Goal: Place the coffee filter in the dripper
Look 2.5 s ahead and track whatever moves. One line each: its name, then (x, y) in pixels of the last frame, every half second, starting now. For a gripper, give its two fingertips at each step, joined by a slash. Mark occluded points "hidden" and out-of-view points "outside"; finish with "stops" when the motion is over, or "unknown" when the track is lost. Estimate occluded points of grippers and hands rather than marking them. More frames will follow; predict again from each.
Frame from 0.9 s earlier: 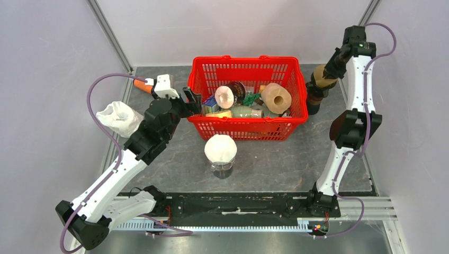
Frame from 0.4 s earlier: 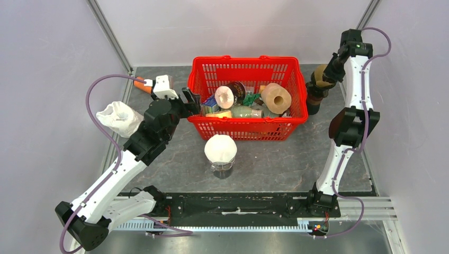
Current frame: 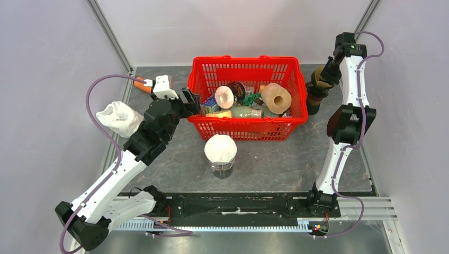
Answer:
robot's right gripper: (322, 86)/(322, 86) (320, 86)/(323, 88) (317, 83)/(327, 88) (320, 84)/(324, 86) (321, 81)/(326, 84) (332, 68)/(352, 77)

